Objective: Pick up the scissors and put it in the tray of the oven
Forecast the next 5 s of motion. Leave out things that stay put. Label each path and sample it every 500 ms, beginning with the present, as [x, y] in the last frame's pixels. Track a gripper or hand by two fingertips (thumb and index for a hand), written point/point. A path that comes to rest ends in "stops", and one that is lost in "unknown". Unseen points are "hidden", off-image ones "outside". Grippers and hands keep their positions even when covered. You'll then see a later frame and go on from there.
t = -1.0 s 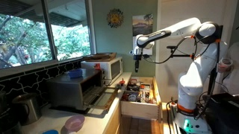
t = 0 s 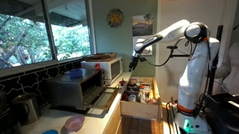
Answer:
red-handled scissors: [122, 82] [122, 82] [122, 82] [122, 82] [122, 82] [122, 82] [122, 82] [122, 82] [125, 78] [129, 75] [129, 74]
human hand: [211, 71]/[209, 73] [206, 69]/[203, 72] [210, 65]/[207, 67] [206, 66]/[203, 68] [207, 69]/[204, 71] [206, 70]/[203, 73] [206, 72]/[203, 74] [208, 69]/[205, 72] [216, 60]/[213, 63] [224, 47]/[221, 51] [226, 47]/[222, 50]
gripper: [133, 70]/[130, 72] [136, 71]/[130, 72] [137, 71]/[131, 71] [133, 76]/[127, 75] [128, 79]/[125, 78] [127, 81]/[124, 80] [126, 82]/[124, 82] [125, 82]/[124, 82] [128, 77]/[127, 77] [133, 73]/[132, 73] [131, 73]/[131, 73]

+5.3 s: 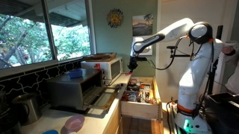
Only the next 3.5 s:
red-handled scissors: [129, 73] [121, 74] [117, 75] [114, 76] [112, 77] [106, 80] [100, 83] [97, 85]
human hand: [226, 46]/[222, 49] [223, 46]/[220, 49] [223, 44]/[220, 48] [226, 44]/[222, 48] [224, 49]/[220, 52] [224, 53]/[219, 56] [224, 56]/[219, 59] [223, 59]/[218, 62]
gripper: [131, 73]/[131, 73] [123, 74]/[122, 74] [121, 74]/[120, 74] [118, 76]/[118, 76] [116, 78]/[116, 78] [111, 80]/[110, 80] [104, 83]/[103, 83] [101, 87]/[100, 87]

